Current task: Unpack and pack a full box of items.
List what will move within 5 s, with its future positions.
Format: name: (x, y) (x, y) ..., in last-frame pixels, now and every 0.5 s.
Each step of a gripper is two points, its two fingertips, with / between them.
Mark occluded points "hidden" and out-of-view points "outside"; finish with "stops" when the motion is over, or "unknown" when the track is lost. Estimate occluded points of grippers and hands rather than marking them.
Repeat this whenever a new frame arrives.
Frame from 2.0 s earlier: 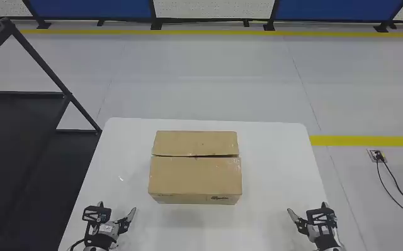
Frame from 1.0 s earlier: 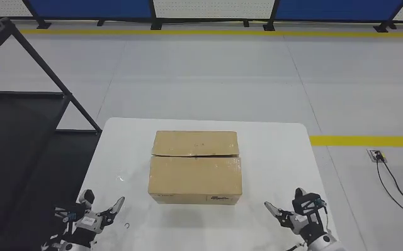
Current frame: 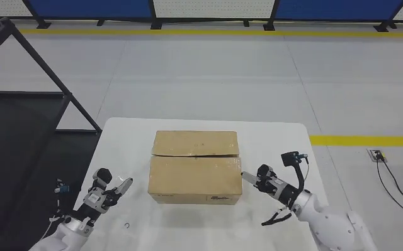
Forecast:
robot's left gripper: (104, 170)/(132, 181) (105, 168)/(133, 179) (109, 167)/(136, 176) (107, 167)/(131, 177) (118, 172)/(141, 188) (118, 172)/(141, 187) (118, 172)/(141, 187) (130, 177)/(156, 197) (132, 186)/(161, 206) stops
robot's right gripper: (241, 175)/(260, 170) (243, 164)/(259, 165) (232, 160)/(238, 162) (239, 186)/(232, 175) (232, 218)/(228, 194) (232, 218)/(228, 194) (232, 218)/(228, 194) (230, 238)/(223, 206) (234, 235)/(223, 201) (232, 226)/(221, 197) (222, 161)/(222, 164)

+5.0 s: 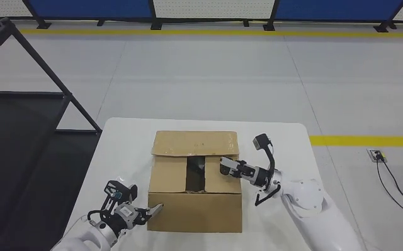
robot's left gripper: (134, 187)/(163, 206) (134, 187)/(163, 206) (134, 187)/(163, 206) (134, 187)/(163, 206) (134, 187)/(163, 206) (134, 187)/(163, 206) (132, 184)/(162, 203) (104, 176)/(136, 188) (93, 178)/(125, 187) (94, 178)/(127, 187) (87, 178)/(119, 185)
robot's right gripper: (222, 161)/(222, 164) (221, 149)/(222, 155) (226, 131)/(224, 136) (225, 110)/(225, 122) (211, 101)/(223, 117) (210, 107)/(224, 125) (202, 105)/(208, 120) (185, 137)/(197, 148) (171, 144)/(186, 156) (156, 125)/(166, 140) (125, 125)/(140, 140)

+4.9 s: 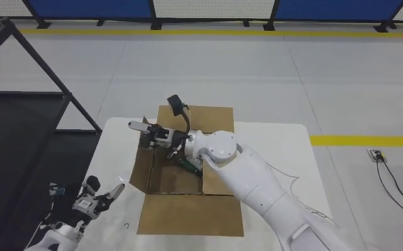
robot's left gripper: (92, 178)/(124, 186) (82, 175)/(113, 183) (91, 171)/(123, 177) (88, 177)/(120, 184) (92, 177)/(125, 181) (96, 181)/(128, 183) (107, 181)/(138, 188) (101, 174)/(134, 181) (89, 174)/(122, 179) (82, 166)/(119, 181) (144, 157)/(177, 179)
robot's right gripper: (131, 123)/(144, 139) (110, 131)/(129, 145) (106, 134)/(125, 149) (104, 136)/(123, 150) (108, 128)/(122, 140) (135, 110)/(142, 119) (167, 108)/(159, 114) (185, 114)/(173, 119) (191, 113)/(178, 119) (213, 122)/(199, 125) (246, 141)/(226, 139)

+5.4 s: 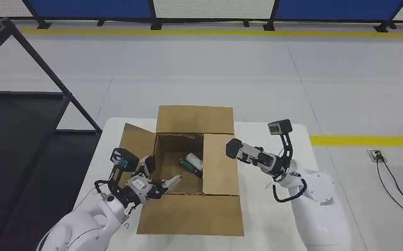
robot's left gripper: (150, 159)/(182, 178) (180, 167)/(203, 167) (199, 171)/(221, 165) (201, 163)/(221, 156) (206, 163)/(225, 157) (223, 155)/(245, 155) (240, 155)/(267, 155) (244, 158)/(270, 157) (253, 158)/(279, 155) (239, 149)/(265, 150) (175, 150)/(196, 151)
robot's right gripper: (243, 148)/(227, 145) (267, 177)/(241, 161) (270, 190)/(245, 171) (273, 194)/(246, 173) (273, 198)/(246, 176) (277, 208)/(251, 181) (288, 219)/(262, 190) (287, 220)/(261, 190) (280, 203)/(268, 185) (266, 184)/(267, 177) (262, 184)/(266, 180)

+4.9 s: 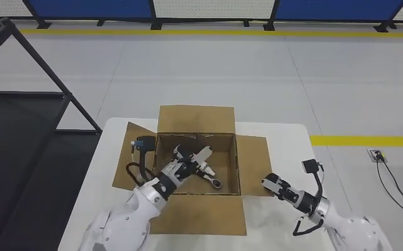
robot's left gripper: (187, 148)/(211, 149) (155, 156)/(170, 155) (134, 156)/(142, 152) (86, 179)/(75, 177) (88, 179)/(77, 176) (37, 184)/(1, 173) (31, 189)/outside stops
robot's right gripper: (263, 183)/(266, 179) (258, 187)/(263, 183) (246, 180)/(247, 162) (189, 192)/(204, 164) (178, 210)/(193, 173) (169, 185)/(193, 157) (176, 176)/(202, 154) (180, 179)/(204, 155) (190, 176)/(211, 155) (195, 170)/(207, 159) (199, 170)/(209, 161)

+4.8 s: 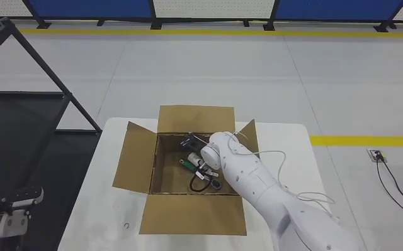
small white bottle: (200, 164) (201, 165) (200, 163) (193, 163) (183, 156) (214, 160) (251, 166) (281, 172) (289, 179) (285, 183) (283, 183)
robot's right gripper: (198, 171)/(208, 161) (199, 172)/(210, 162) (201, 170)/(207, 164) (195, 170)/(200, 164) (184, 162)/(189, 155) (193, 166)/(199, 158) (245, 163)/(255, 160) (281, 179)/(291, 181) (285, 186)/(294, 189) (280, 190)/(292, 193) (275, 184)/(297, 188)

